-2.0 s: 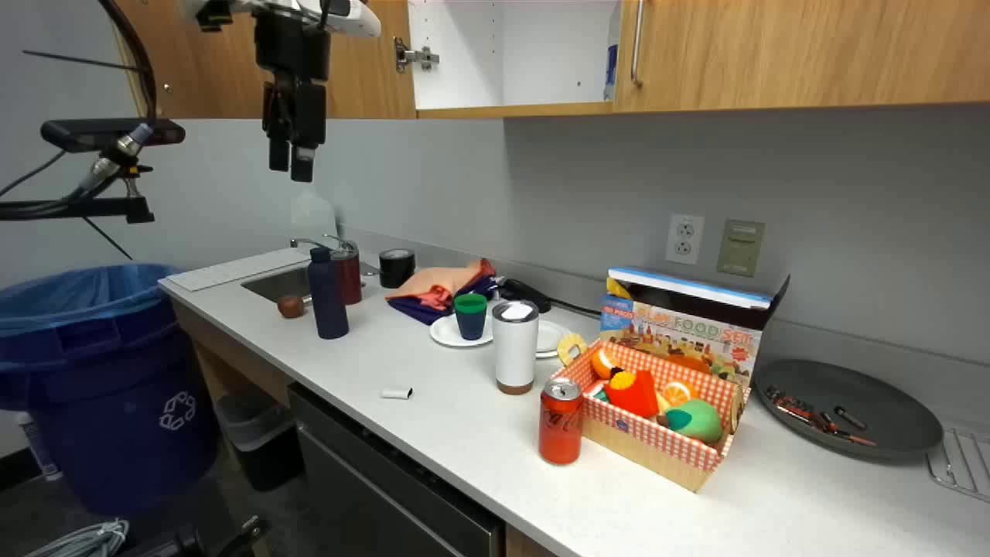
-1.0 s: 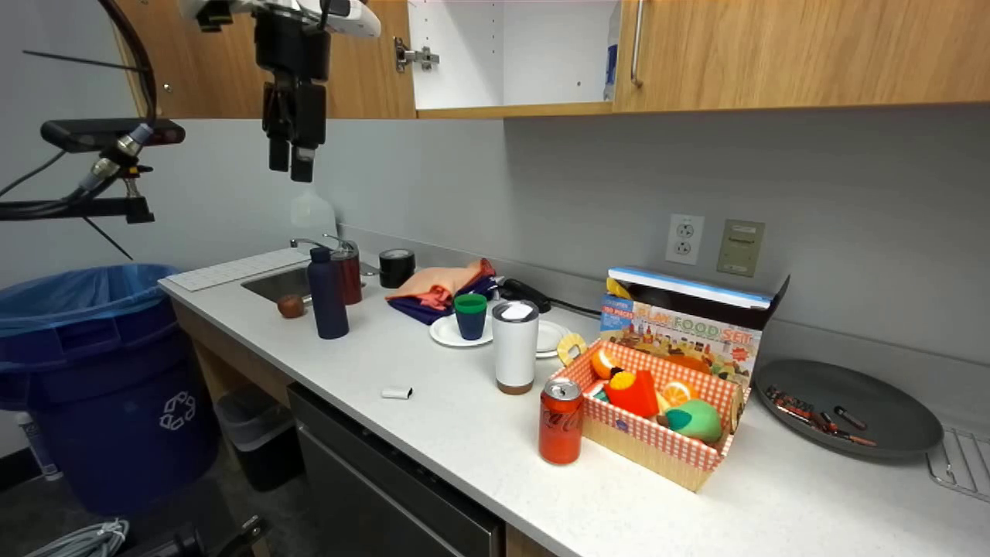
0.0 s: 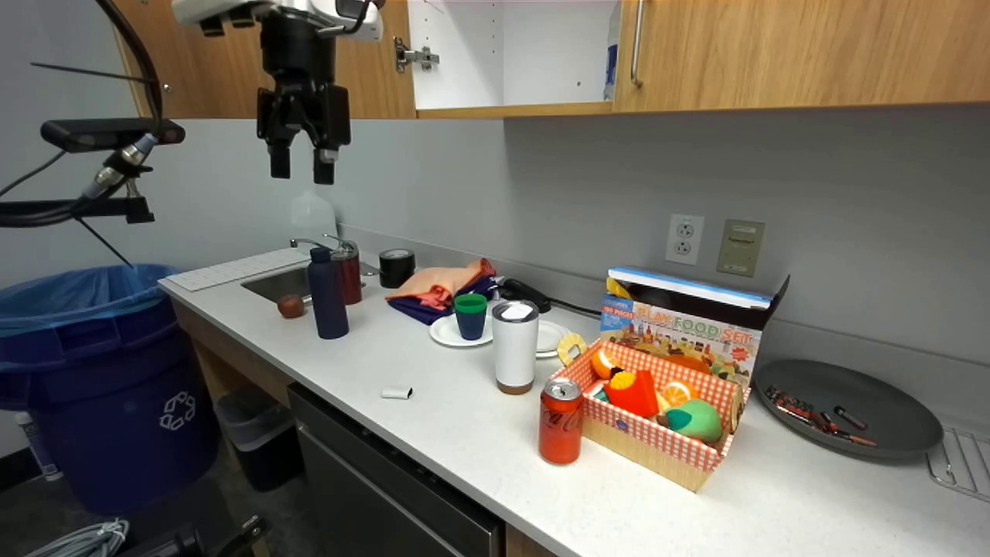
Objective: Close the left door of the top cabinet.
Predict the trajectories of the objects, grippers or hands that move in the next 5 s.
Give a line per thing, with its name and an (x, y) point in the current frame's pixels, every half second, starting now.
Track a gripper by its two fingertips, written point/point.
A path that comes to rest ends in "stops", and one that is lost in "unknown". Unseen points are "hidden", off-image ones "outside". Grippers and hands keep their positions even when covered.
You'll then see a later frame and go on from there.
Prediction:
gripper: (323, 182)/(283, 178) (324, 184)/(282, 180) (323, 190)/(274, 186) (324, 190)/(274, 186) (326, 190)/(275, 187) (356, 183)/(300, 182) (367, 175)/(308, 173) (325, 166)/(261, 153) (324, 173)/(259, 155) (318, 173)/(253, 156) (277, 193)/(212, 176)

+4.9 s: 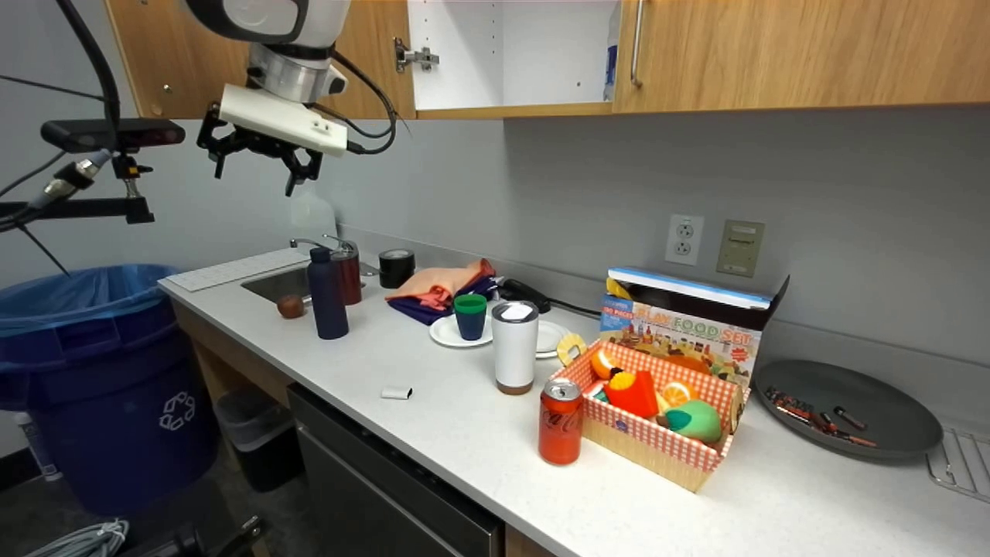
gripper: (284, 193)/(219, 177) (238, 170)/(172, 155) (221, 141)/(154, 135) (222, 134)/(157, 140) (210, 133)/(140, 142) (176, 106)/(89, 111) (162, 99)/(76, 96) (192, 69)/(123, 77) (196, 59)/(134, 72) (172, 62)/(112, 76) (146, 62)/(92, 79)

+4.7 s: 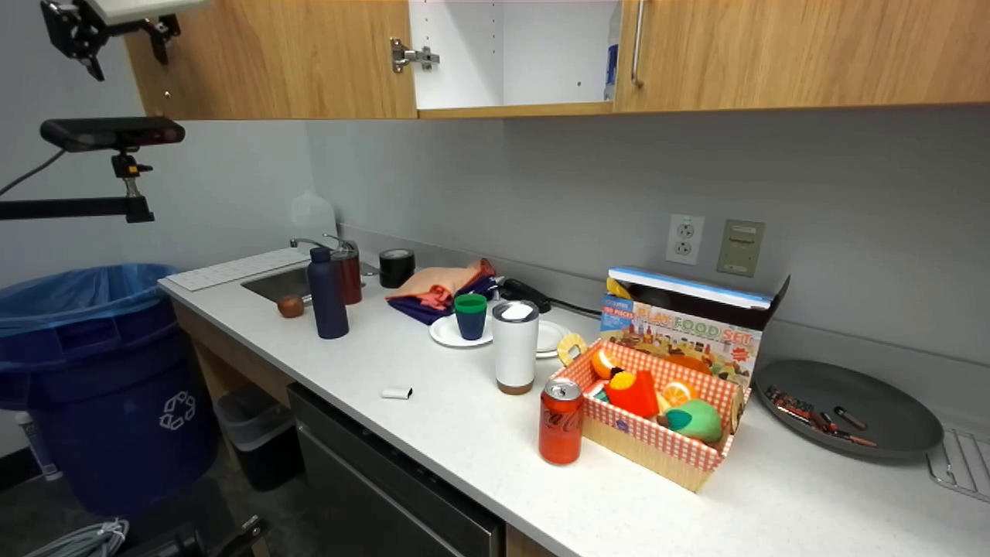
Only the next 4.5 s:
gripper: (158, 62)/(98, 77) (145, 61)/(94, 80) (128, 64)/(82, 84) (119, 66)/(78, 85) (159, 69)/(126, 91) (181, 53)/(157, 82) (202, 43)/(182, 75) (232, 32)/(216, 66) (250, 54)/(216, 81) (248, 37)/(196, 61)

